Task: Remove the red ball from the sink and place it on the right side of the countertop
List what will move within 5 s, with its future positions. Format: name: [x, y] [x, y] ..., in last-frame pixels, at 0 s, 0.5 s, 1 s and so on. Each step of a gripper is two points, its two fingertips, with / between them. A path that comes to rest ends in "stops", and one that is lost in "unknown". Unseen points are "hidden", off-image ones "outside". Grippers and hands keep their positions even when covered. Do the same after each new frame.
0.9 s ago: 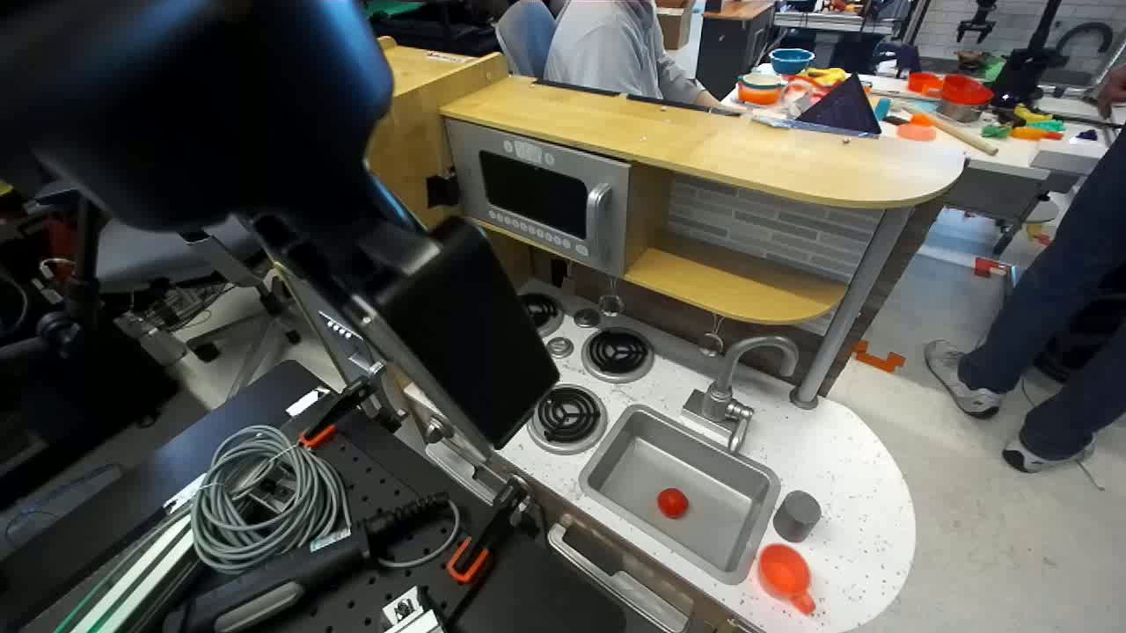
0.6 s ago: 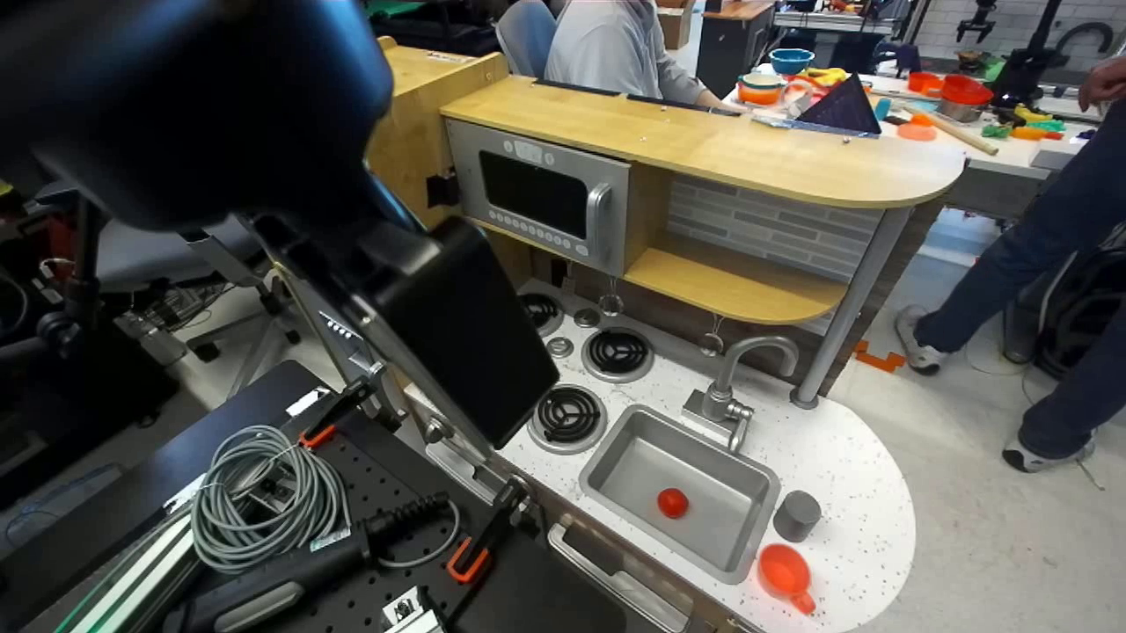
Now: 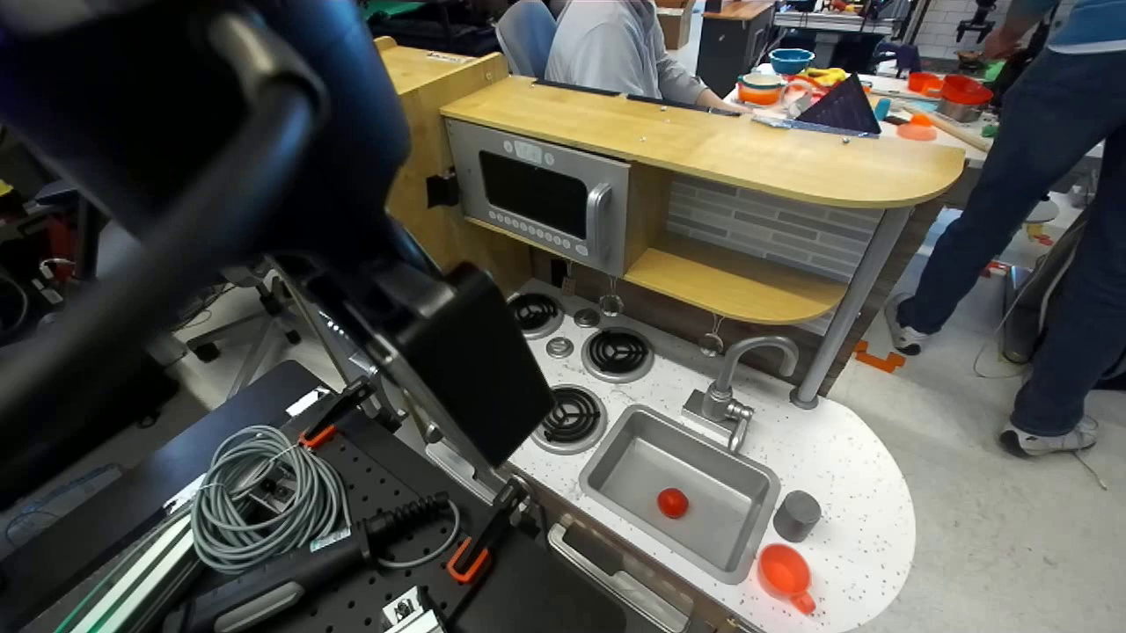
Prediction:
gripper: [509, 445]/[400, 350] [566, 516]/[478, 430] [626, 567]/[552, 491] [664, 593]/[603, 524] [712, 559]/[657, 510] [723, 520]/[673, 483] [720, 511]/[671, 477] [707, 517]/[660, 484] [689, 522]/[643, 488] [675, 508]/[650, 491] [677, 506]/[654, 489]

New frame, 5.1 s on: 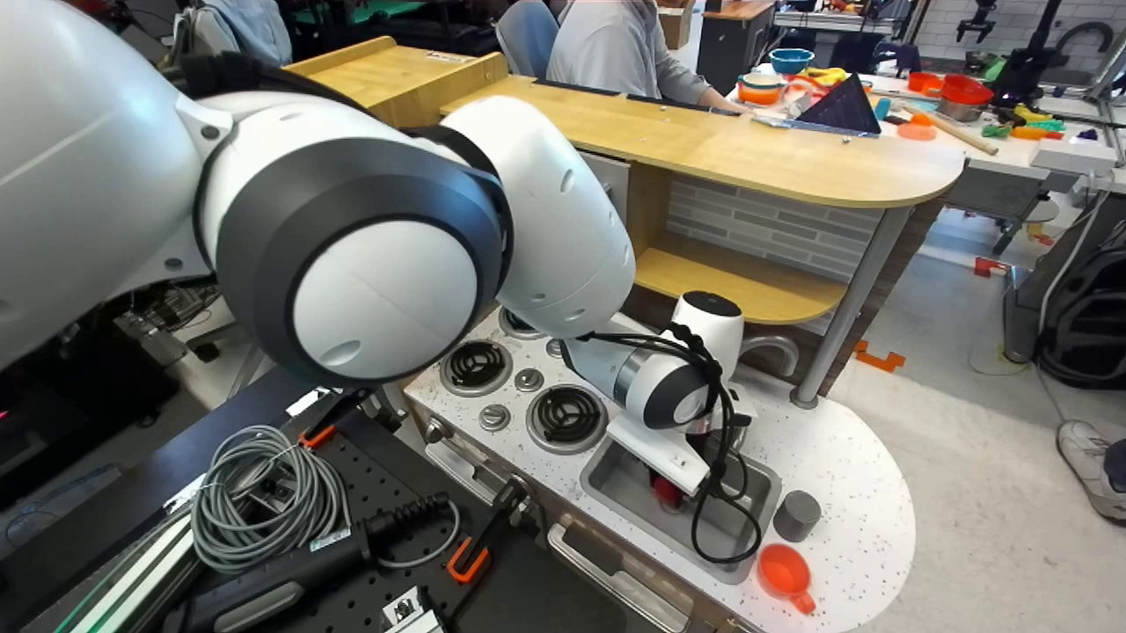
red ball: [669, 487] [680, 467] [724, 473] [771, 480] hidden [838, 536] [841, 546] [840, 559] [836, 569] [838, 566] hidden
gripper: [679, 504]/[656, 488] [692, 485]/[667, 467] [714, 494]/[687, 472] [784, 502]/[755, 474] [840, 540]/[817, 503] [832, 571]/[824, 532] [832, 574]/[833, 538] [846, 593]/[850, 558] [833, 598]/[837, 564] [830, 596]/[835, 543] [829, 593]/[834, 527]

